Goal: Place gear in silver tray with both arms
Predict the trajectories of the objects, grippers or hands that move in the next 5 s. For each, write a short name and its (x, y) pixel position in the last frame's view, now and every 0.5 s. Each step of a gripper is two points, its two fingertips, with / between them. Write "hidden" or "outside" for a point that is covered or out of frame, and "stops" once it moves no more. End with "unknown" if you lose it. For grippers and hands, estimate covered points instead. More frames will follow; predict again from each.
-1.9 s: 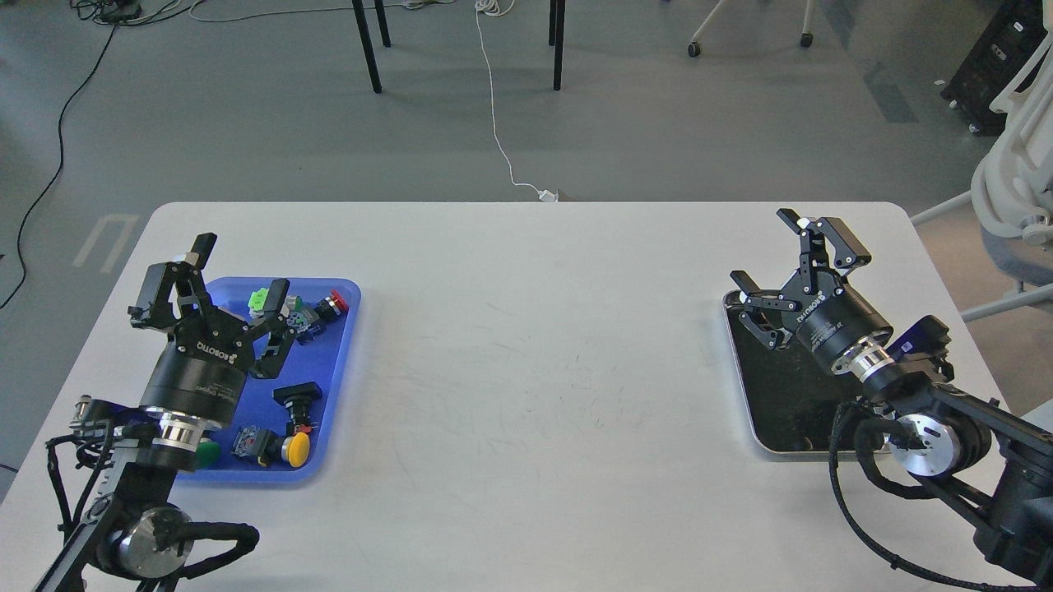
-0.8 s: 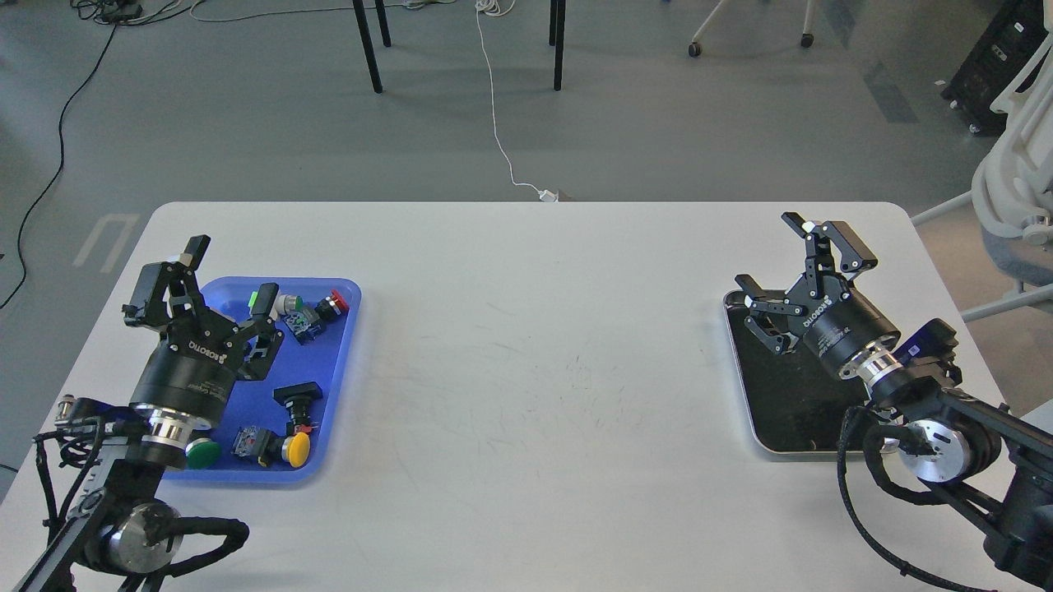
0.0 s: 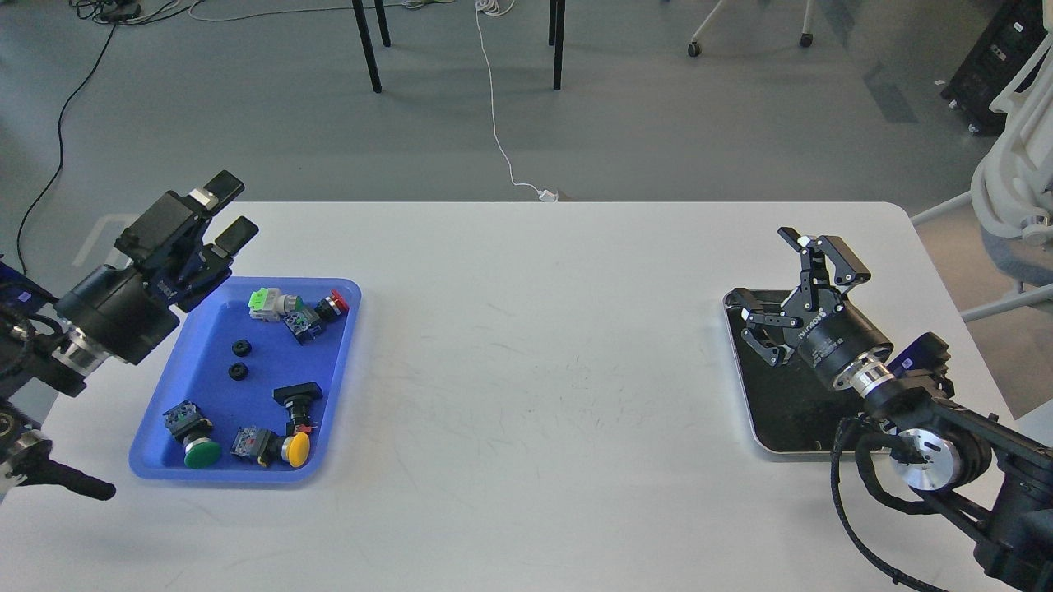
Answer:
small black gear: (242, 347) (242, 347) hidden hidden (242, 347) (364, 350) (520, 354) (597, 389) (574, 407) stops
robot's left gripper: (226, 180)/(255, 227) (284, 286)/(237, 271) (266, 330)/(219, 313) (270, 347)/(234, 335) (254, 349)/(246, 346) (262, 259)/(255, 256) (538, 298)/(533, 291) (601, 378)/(598, 370) (580, 395)/(576, 387) (586, 434)/(559, 388) (601, 266)/(555, 257)
robot's right gripper: (783, 230)/(740, 285) (782, 229)/(739, 284) (781, 229)/(738, 284) (781, 229)/(738, 284) (783, 228)/(739, 283) (787, 222)/(743, 278) (795, 126)/(750, 190) (768, 10)/(728, 90) (759, 38)/(724, 114) (761, 48)/(727, 123) (761, 89)/(739, 159)

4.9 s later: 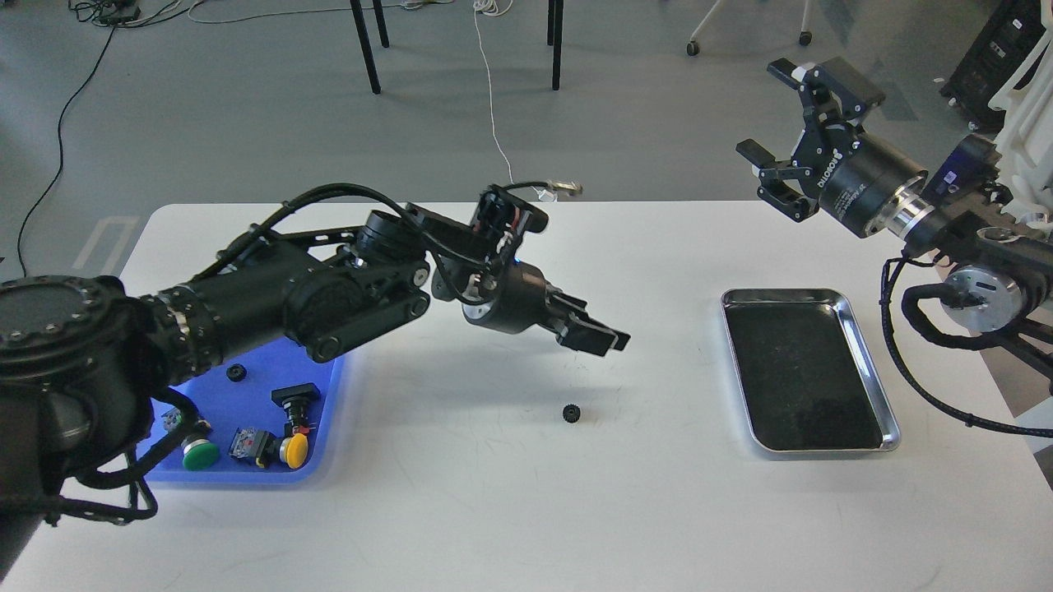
small black gear: (573, 413) (573, 413) (573, 413) (573, 413) (573, 413) (573, 413) (573, 413) (584, 375) (693, 328) (775, 329) (780, 340)
robot's left gripper: (624, 332)/(580, 304) (347, 117)/(370, 177) (214, 135)/(266, 192) (223, 137)/(276, 195) (222, 143)/(274, 200) (217, 141)/(271, 198) (213, 145)/(268, 201) (213, 144)/(268, 201) stops
robot's right gripper: (771, 70)/(741, 143) (676, 243)/(709, 265) (580, 395)/(613, 352) (569, 425)/(591, 376) (570, 425)/(584, 394) (569, 424)/(581, 397) (574, 426)/(580, 413) (569, 404)/(573, 394) (724, 321)/(730, 310) (785, 333)/(792, 324) (777, 360)/(806, 320)

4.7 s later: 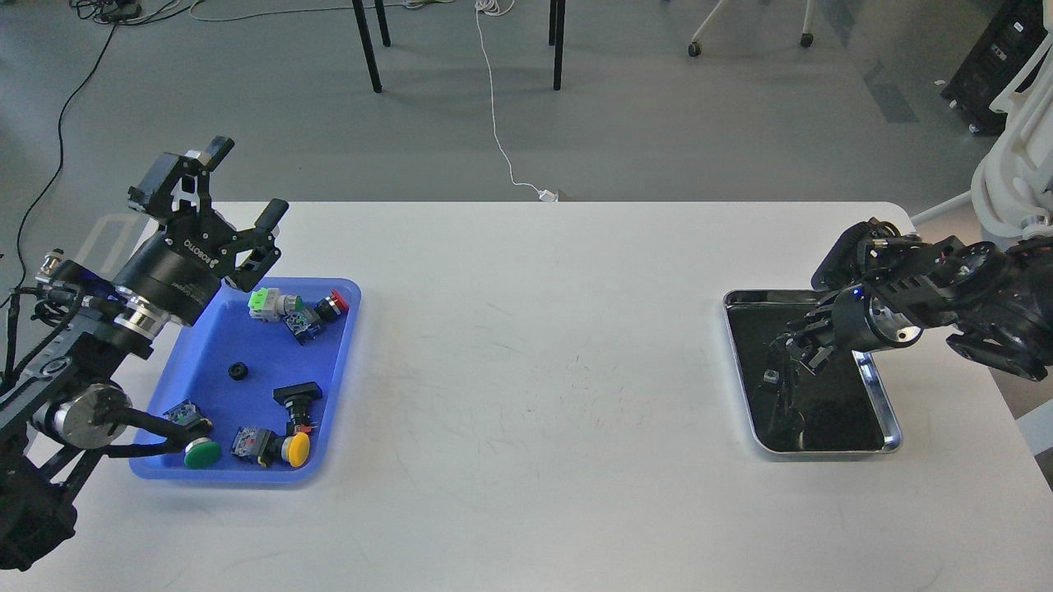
small black gear: (239, 372) (239, 372) (239, 372) (239, 372) (239, 372) (239, 372) (239, 372) (264, 369) (403, 353) (531, 360) (620, 437)
robot's left gripper: (225, 143)/(279, 200) (221, 142)/(275, 200) (215, 128)/(270, 187) (308, 257)/(270, 260) (251, 361)/(209, 331) (258, 374)/(220, 349) (259, 383)/(231, 364) (249, 374)/(243, 370) (343, 272)/(337, 266) (564, 366)/(561, 356) (640, 427)/(637, 417)
robot's right gripper: (787, 345)/(794, 334) (773, 347)/(809, 304) (691, 211)/(726, 229) (717, 234)/(707, 286) (717, 232)/(707, 284) (717, 234)/(708, 285) (714, 233)/(704, 285) (718, 231)/(708, 283) (727, 167)/(712, 222) outside/(668, 43) outside/(664, 56)

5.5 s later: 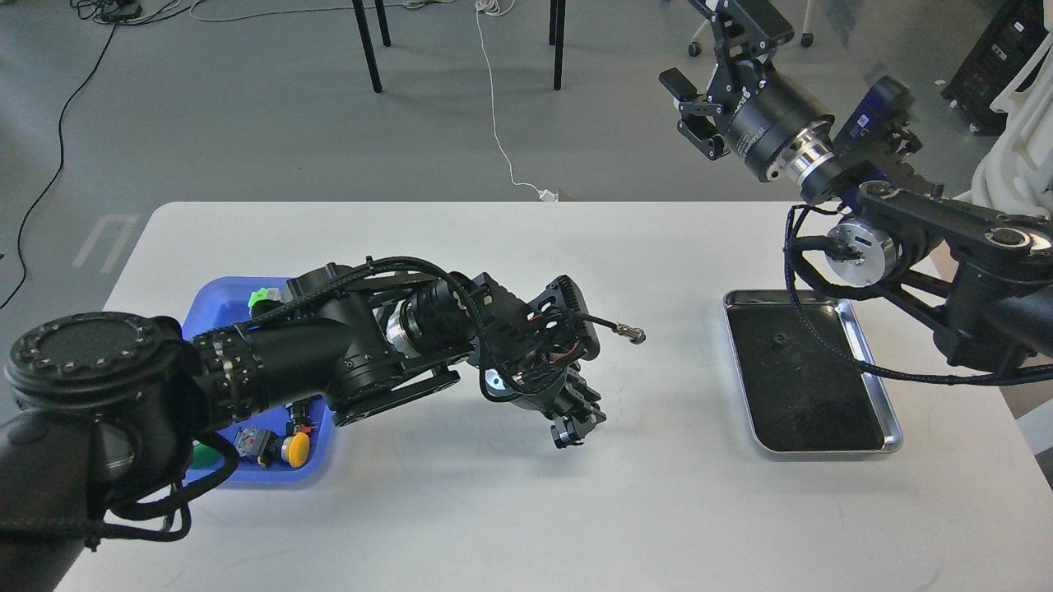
small black gear: (582, 428) (579, 424) hidden (582, 419) (582, 419) (582, 419) (582, 419) (582, 419) (582, 419) (582, 419) (591, 397)
robot's left gripper: (602, 417)/(599, 407) (594, 439)/(578, 390) (597, 370)/(563, 324) (408, 141)/(410, 191) (268, 100)/(318, 163) (249, 103)/(305, 166) stops
robot's right gripper: outside/(665, 69) (695, 3)/(671, 78) (739, 21)/(714, 94) (762, 95)/(744, 160) (726, 188)/(740, 230) (618, 292)/(660, 283) (616, 353)/(651, 310) (574, 427)/(596, 377) (580, 438)/(596, 397) (577, 431)/(586, 406) (579, 422)/(582, 414)

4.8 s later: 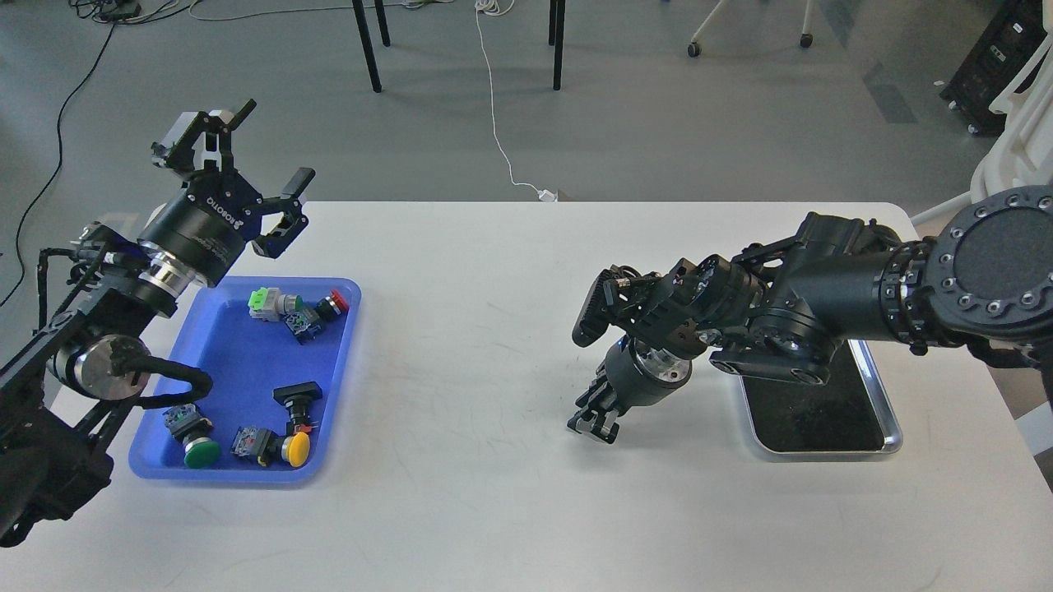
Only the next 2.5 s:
small black gear: (582, 419) (610, 347) (744, 376) hidden (801, 390) (801, 390)
robot's left gripper: (248, 106)/(306, 169) (249, 107)/(307, 169) (254, 109)/(311, 171) (258, 113)/(314, 175) (272, 120)/(327, 181) (314, 159)/(362, 216)
robot's right gripper: (580, 425)/(583, 414) (589, 366)/(593, 358) (781, 360)/(788, 354) (789, 404)/(824, 370) (720, 242)/(760, 247) (734, 147)/(708, 210)

